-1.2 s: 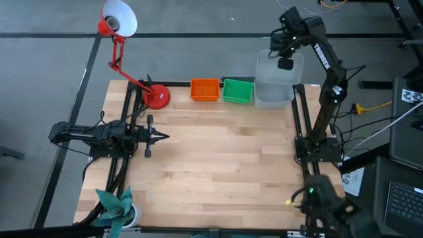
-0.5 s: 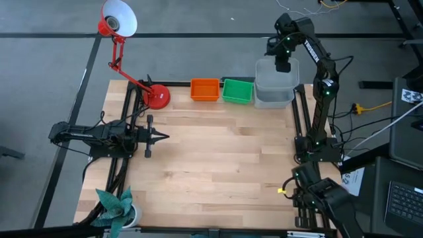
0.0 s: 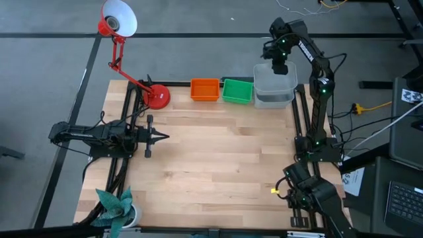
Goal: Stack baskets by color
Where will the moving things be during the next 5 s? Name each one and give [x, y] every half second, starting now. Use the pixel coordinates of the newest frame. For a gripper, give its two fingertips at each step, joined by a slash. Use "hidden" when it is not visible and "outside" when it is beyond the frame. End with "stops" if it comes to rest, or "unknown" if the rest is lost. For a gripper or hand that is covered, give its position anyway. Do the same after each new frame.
robot's right gripper: [273, 69]/[273, 69] [275, 75]/[275, 75] [270, 78]/[270, 78] [268, 77]/[268, 76] [267, 77]/[268, 74] [261, 79]/[261, 76] [244, 102]/[243, 101] [249, 149]/[249, 148] [254, 127]/[255, 125] [266, 112]/[267, 111] [267, 111]/[268, 110]

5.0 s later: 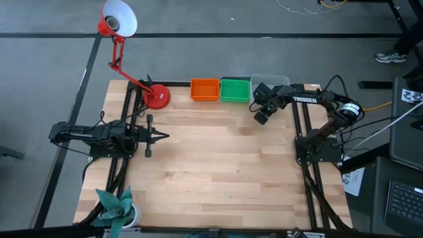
robot's right gripper: [267, 111]/[268, 110] [268, 112]/[270, 110] [267, 117]/[269, 115] [250, 129]/[251, 127] [257, 131]/[258, 129] [262, 129]/[263, 126] stops

